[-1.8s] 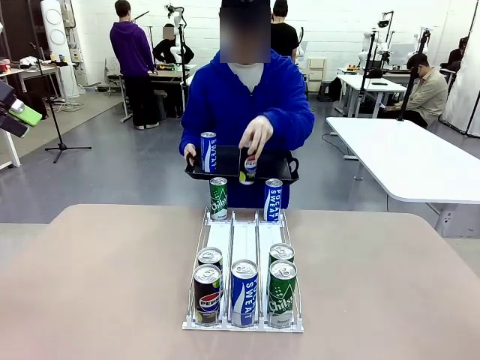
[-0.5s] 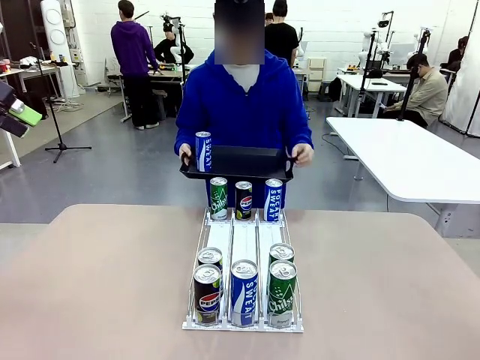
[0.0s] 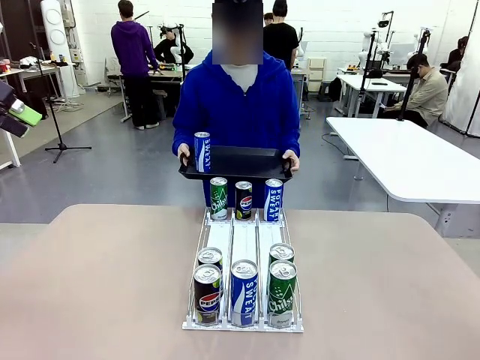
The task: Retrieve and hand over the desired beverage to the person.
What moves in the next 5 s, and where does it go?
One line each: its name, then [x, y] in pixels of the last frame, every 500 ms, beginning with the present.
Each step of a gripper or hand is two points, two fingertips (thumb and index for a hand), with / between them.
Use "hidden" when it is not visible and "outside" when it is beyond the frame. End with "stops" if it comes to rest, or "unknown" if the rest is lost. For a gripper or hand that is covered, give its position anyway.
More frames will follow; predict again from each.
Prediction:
black serving tray: [235, 164] [235, 164] [241, 163] [247, 162] [249, 162] stops
blue Pocari Sweat can: [202, 152] [203, 152] [208, 151] [213, 150] [215, 149] stops
hand on the left: [188, 156]/[186, 165] [189, 155]/[186, 165] [193, 154]/[191, 164] [197, 153]/[196, 162] [199, 152]/[198, 162] outside outside outside outside outside outside
hand on the right: [284, 157]/[291, 169] [283, 159]/[292, 172] [289, 155]/[296, 170] [294, 152]/[299, 168] [296, 149]/[301, 166] stops
robot's left gripper: [38, 123]/[27, 134] [111, 167]/[87, 167] [193, 213]/[148, 213] [206, 234]/[161, 232] [207, 233]/[162, 231] [215, 255]/[169, 249] [219, 269]/[175, 263] [223, 270]/[180, 266] [224, 277]/[181, 274] [213, 283]/[193, 282] [209, 283]/[202, 282]

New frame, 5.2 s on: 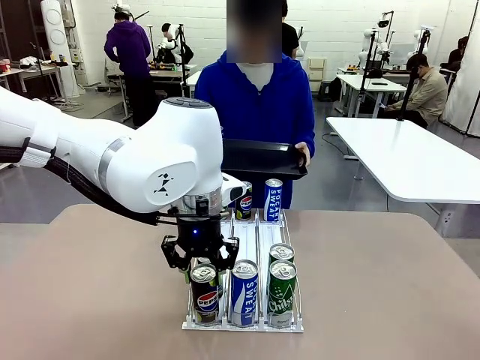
black serving tray: [250, 158] [251, 154] [251, 148] [246, 158] [242, 167] [238, 176] [234, 184] [234, 184] [236, 182] stops
blue Pocari Sweat can: [215, 146] [215, 140] [215, 136] [207, 144] [198, 152] [191, 161] [186, 171] [185, 171] [188, 167] stops
black Pepsi can: [205, 294] [208, 281] [203, 211] [211, 198] [220, 184] [226, 175] [227, 174] [236, 162] [247, 156] [250, 158] [250, 162]
black Pepsi can: [210, 276] [209, 281] [208, 295] stops
hand on the left: outside outside outside outside outside [169, 160]/[171, 176] [163, 169]/[165, 186] [162, 169]/[165, 186] [165, 166]/[167, 182] stops
hand on the right: [296, 146]/[301, 164] [299, 140]/[302, 159] [305, 138]/[304, 153] [305, 145]/[306, 163] [305, 152]/[308, 172] [303, 159]/[308, 181] [297, 167]/[304, 188] [297, 168]/[305, 188] [300, 166]/[308, 187] stops
robot's left gripper: [212, 282]/[198, 281] [222, 264]/[193, 262] [218, 197]/[184, 194] [236, 159]/[204, 157] [240, 157]/[209, 155] [241, 157]/[209, 155] [242, 157]/[210, 155] [251, 147]/[226, 145] [262, 144]/[239, 144] [262, 146]/[239, 146] [262, 150]/[239, 150]

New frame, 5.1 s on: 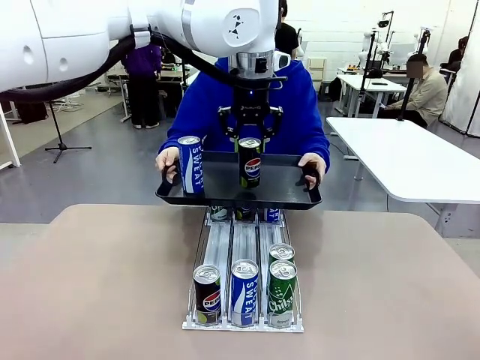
black serving tray: [239, 181] [237, 181] [236, 185] [238, 170] [242, 152] [267, 149] [296, 145] [327, 140] [343, 141] [372, 151] [392, 158]
blue Pocari Sweat can: [191, 165] [189, 165] [189, 170] [192, 156] [202, 137] [233, 136] [278, 134] [331, 133] [357, 135] [390, 144] [411, 154]
black Pepsi can: [250, 163] [249, 169] [248, 178] [250, 163] [253, 142] [280, 139] [311, 134] [344, 128] [354, 130] [378, 138] [395, 145]
hand on the left: [169, 164]/[171, 181] [167, 164]/[169, 181] [167, 167]/[169, 185] [169, 154]/[173, 170] [179, 138]/[182, 152] [210, 139]/[210, 153] [254, 142]/[254, 154] [305, 146]/[310, 155] [342, 151]/[344, 157] [381, 161]/[377, 168] [404, 171]/[399, 178]
hand on the right: [300, 164]/[310, 186] [298, 165]/[309, 187] [296, 169]/[307, 191] [295, 152]/[305, 175] [293, 136]/[301, 157] [306, 135]/[315, 149] [315, 129]/[324, 139] [321, 120]/[329, 127] [330, 123]/[334, 129] [349, 133]/[346, 139] [366, 138]/[362, 142]
robot's left gripper: [262, 152]/[240, 152] [263, 158]/[237, 157] [270, 152]/[235, 151] [271, 149]/[234, 148] [259, 106]/[220, 105] [192, 117]/[151, 117] [153, 124]/[109, 124] [155, 125]/[110, 125] [155, 125]/[110, 125] [108, 125]/[80, 129] [42, 136]/[21, 142]

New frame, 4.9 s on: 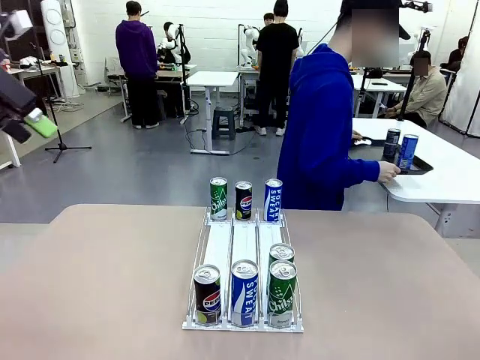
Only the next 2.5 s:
black serving tray: [389, 157] [406, 163] [414, 164] stops
blue Pocari Sweat can: [407, 152] [427, 160] [435, 160] stops
black Pepsi can: [391, 144] [409, 151] [416, 152] stops
hand on the left: [400, 169]/[395, 177] [419, 175]/[415, 184] [431, 176]/[426, 184] stops
hand on the right: [362, 137]/[359, 142] [379, 141]/[375, 145] [385, 142]/[381, 147] stops
robot's left gripper: [50, 134]/[29, 141] [31, 136]/[10, 144] [34, 128]/[12, 135] [35, 122]/[13, 129] stops

